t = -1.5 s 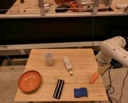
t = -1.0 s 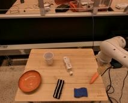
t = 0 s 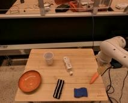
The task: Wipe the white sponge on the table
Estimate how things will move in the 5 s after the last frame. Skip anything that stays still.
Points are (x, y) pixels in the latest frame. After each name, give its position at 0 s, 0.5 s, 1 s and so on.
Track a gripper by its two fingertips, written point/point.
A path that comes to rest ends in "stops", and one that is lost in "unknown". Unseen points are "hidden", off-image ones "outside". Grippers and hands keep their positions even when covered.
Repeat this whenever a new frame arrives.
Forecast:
robot's right gripper: (98, 75)/(95, 60) (98, 77)/(95, 62) (97, 79)/(93, 64) (96, 81)/(92, 65) (94, 84)/(89, 68) (92, 87)/(85, 71) (89, 90)/(82, 74) (88, 91)/(80, 76) (87, 93)/(79, 78) (87, 95)/(78, 81) (86, 95)/(76, 83)

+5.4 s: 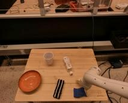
blue and white sponge: (80, 93) (79, 93) (75, 88) (75, 88) (74, 85) (72, 82) (71, 79) (71, 77) (72, 76) (71, 75) (69, 75)
white remote controller: (68, 65) (68, 65) (68, 65) (68, 65) (68, 65) (68, 64) (67, 63) (67, 63) (67, 63) (67, 63) (66, 62)
robot's right gripper: (85, 95)/(76, 83) (84, 93)/(76, 84) (81, 89)/(78, 86) (78, 86)/(77, 84) (76, 83)/(75, 82) (74, 79)/(73, 79) (73, 76)/(72, 75) (74, 74)/(74, 73) (76, 74)/(75, 73) (74, 73)/(73, 73) (72, 74)/(71, 73)

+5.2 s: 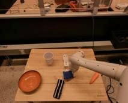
blue and white sponge: (68, 75) (68, 76) (64, 76) (63, 76) (64, 76) (65, 76) (69, 76) (70, 76) (69, 76) (69, 75) (68, 74)
robot's right gripper: (71, 74)/(70, 73) (71, 74)/(70, 73) (66, 74)/(65, 74) (65, 75)/(65, 74) (67, 75)/(66, 74) (68, 75)/(67, 74) (72, 75)/(71, 74) (73, 75)/(73, 74) (71, 75)/(71, 74) stops

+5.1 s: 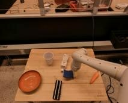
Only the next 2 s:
robot's right gripper: (72, 74)/(71, 73) (72, 74)/(72, 73) (71, 74)/(70, 73) (70, 74)/(70, 73) (69, 73)/(68, 72)

